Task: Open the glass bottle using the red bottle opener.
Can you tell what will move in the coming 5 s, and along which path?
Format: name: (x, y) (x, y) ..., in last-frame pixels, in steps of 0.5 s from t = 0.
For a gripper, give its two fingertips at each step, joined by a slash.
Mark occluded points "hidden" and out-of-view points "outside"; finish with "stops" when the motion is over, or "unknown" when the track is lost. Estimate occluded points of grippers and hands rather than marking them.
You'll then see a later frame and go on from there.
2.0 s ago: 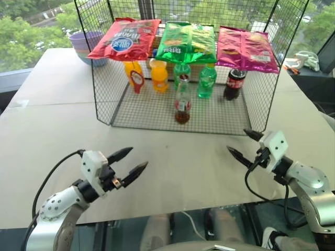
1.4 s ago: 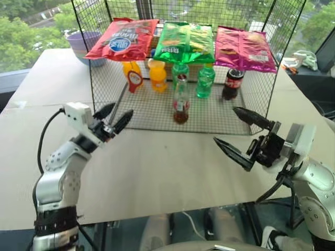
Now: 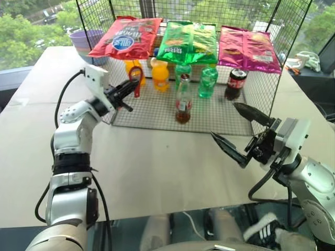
red bottle opener: (137, 79) (145, 94) (158, 113) (181, 119) (187, 120) (189, 118) (190, 117) (192, 118) (212, 117) (231, 119) (239, 117)
left gripper: (137, 79)/(139, 82) (146, 93)/(148, 95) (158, 113)/(160, 115) (182, 119)/(184, 121) (188, 120)/(190, 122) (189, 118)/(191, 120) (189, 115)/(191, 118) (182, 111)/(184, 116) (164, 101)/(177, 110) (173, 96)/(188, 110) (184, 93)/(194, 103)
right gripper: (233, 104)/(210, 132) (221, 116)/(203, 141) (208, 132)/(195, 152) (192, 132)/(184, 142) (187, 130)/(179, 136) (184, 132)/(182, 134) (187, 131)/(184, 134) (189, 133)/(186, 135) (207, 130)/(204, 132) (225, 131)/(221, 133) (231, 130)/(228, 131)

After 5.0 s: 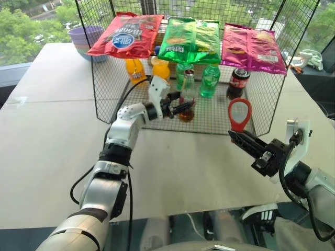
red bottle opener: (239, 117) (238, 121) (231, 127) (226, 134) (225, 130) (215, 124) (207, 119) (202, 116) (198, 116) stops
glass cola bottle: (187, 98) (183, 116) (184, 130) (187, 138) stops
metal bottle cap: (189, 72) (177, 88) (183, 106) (190, 117) stops
left gripper: (184, 93)/(194, 103) (177, 109)/(188, 123) (180, 118)/(190, 136) (184, 118)/(194, 142) (187, 121)/(197, 139) (188, 122)/(199, 138) (189, 122)/(200, 137) (189, 122)/(200, 137) (187, 121)/(199, 135) (186, 121)/(198, 135) (189, 122)/(200, 136)
right gripper: (231, 130)/(228, 131) (231, 133)/(228, 135) (227, 138)/(224, 140) (225, 142)/(221, 145) (224, 139)/(220, 142) (217, 132)/(214, 135) (213, 124)/(210, 128) (210, 112)/(208, 118) (206, 113)/(204, 120) (204, 112)/(202, 118) (206, 106)/(206, 113)

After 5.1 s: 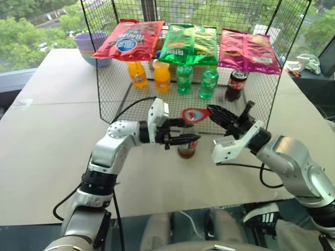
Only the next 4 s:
red bottle opener: (198, 115) (206, 109) (216, 103) (222, 110) (222, 147) (223, 157) stops
metal bottle cap: (191, 115) (173, 127) (152, 142) (135, 155) (136, 157) stops
left gripper: (190, 122)/(201, 136) (190, 122)/(201, 137) (189, 122)/(201, 137) (188, 122)/(200, 137) (188, 122)/(200, 136) (187, 121)/(198, 139) (186, 120)/(195, 143) (153, 123)/(165, 141) (111, 131)/(130, 143)
right gripper: (207, 105)/(208, 112) (214, 104)/(213, 110) (223, 103)/(220, 108) (228, 116)/(223, 119) (224, 156)/(217, 158) (231, 152)/(218, 160) (241, 130)/(222, 148) (256, 134)/(235, 150) (284, 143)/(260, 158)

